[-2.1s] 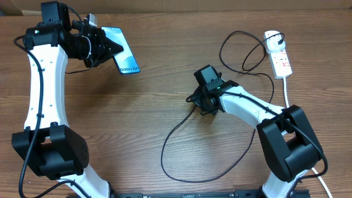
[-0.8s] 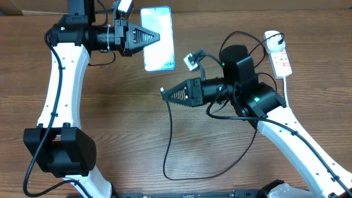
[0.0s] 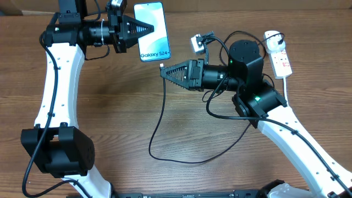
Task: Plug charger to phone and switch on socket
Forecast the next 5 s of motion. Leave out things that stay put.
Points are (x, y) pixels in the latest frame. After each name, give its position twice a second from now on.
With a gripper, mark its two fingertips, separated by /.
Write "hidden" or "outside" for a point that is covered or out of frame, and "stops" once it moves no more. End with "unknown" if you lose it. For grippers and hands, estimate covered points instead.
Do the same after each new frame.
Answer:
black charger cable plug: (163, 70) (162, 70) (160, 69) (159, 68) (159, 68) (159, 68) (159, 68) (159, 68) (157, 69) stops

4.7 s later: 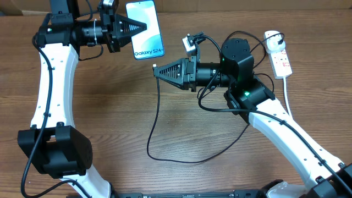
Galaxy smartphone: (145, 30) (148, 30) (150, 31) (151, 31) (152, 31) (152, 31) (152, 32) (153, 35) (153, 37) (154, 39) (154, 41)
robot's left gripper: (146, 28)/(146, 28) (149, 29)/(149, 29) (150, 29)/(150, 29) (151, 30)/(151, 30) (152, 30)/(152, 30) (152, 30)/(152, 30) (153, 31)/(153, 31) (154, 34)/(154, 34) (154, 36)/(154, 36) (155, 38)/(155, 38) (155, 40)/(155, 40)

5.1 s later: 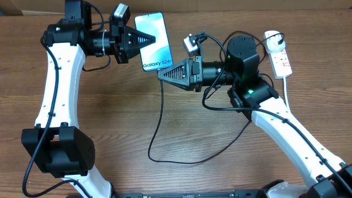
Galaxy smartphone: (154, 42) (154, 43) (154, 44) (146, 43) (139, 42) (140, 43) (147, 44) (150, 45) stops
black charger cable plug: (160, 74) (160, 76) (160, 77) (154, 76) (148, 74) (150, 75) (156, 77) stops
robot's left gripper: (155, 41)/(155, 41) (155, 41)/(155, 41) (155, 43)/(155, 43) (154, 43)/(154, 43) (139, 41)/(139, 41) (139, 41)/(139, 41) (150, 43)/(150, 43) (150, 43)/(150, 43) (150, 43)/(150, 43) (152, 44)/(152, 44) (152, 45)/(152, 45)
robot's right gripper: (160, 75)/(160, 75) (160, 77)/(160, 77) (160, 78)/(160, 78) (162, 72)/(162, 74) (161, 71)/(165, 79) (161, 77)/(165, 81) (160, 77)/(162, 79) (158, 77)/(159, 79) stops

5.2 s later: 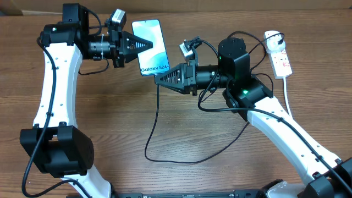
Galaxy smartphone: (151, 47) (147, 47) (147, 50) (153, 57) (168, 68) (173, 73) (169, 75) stops
black charger cable plug: (157, 79) (154, 79) (154, 81) (158, 85) (169, 93) (173, 96) (172, 98) stops
robot's left gripper: (152, 46)/(152, 46) (151, 47)/(151, 47) (138, 46)/(138, 46) (157, 59)/(157, 59) (169, 71)/(170, 71) (174, 74)/(174, 73) (168, 76)/(171, 75) (159, 80)/(168, 76) (132, 66)/(143, 62) (92, 65)/(110, 60) (79, 108)/(101, 100)
robot's right gripper: (157, 80)/(157, 80) (156, 77)/(158, 80) (158, 79)/(169, 90) (164, 92)/(181, 99) (167, 91)/(185, 98) (167, 90)/(185, 97) (167, 90)/(186, 97) (168, 89)/(187, 97) (178, 94)/(200, 101) (204, 68)/(230, 79) (284, 39)/(307, 58)

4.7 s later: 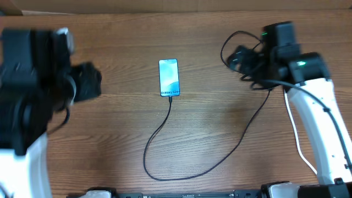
robot's left gripper: (78, 83)/(98, 78) (88, 113)/(112, 103) (93, 114)/(123, 102) (97, 111)/(126, 98) stops
robot's right gripper: (232, 61)/(257, 75) (298, 39)/(322, 59) (304, 44)/(325, 60) (292, 57)/(313, 70) (290, 50)/(309, 65) (287, 51)/(306, 66) (286, 53)/(305, 67) (285, 52)/(303, 67) (285, 53)/(302, 68) (283, 55)/(301, 70) (300, 45)/(316, 64)

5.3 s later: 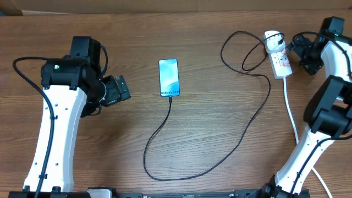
robot's right gripper: (290, 49)/(306, 66) (290, 52)/(306, 69) (286, 51)/(302, 67) (285, 52)/(302, 68) (285, 52)/(301, 68) (282, 54)/(299, 70) (299, 55)/(315, 74) (321, 35)/(343, 61) (273, 60)/(302, 77) (274, 104)/(303, 116) (267, 110)/(296, 122)

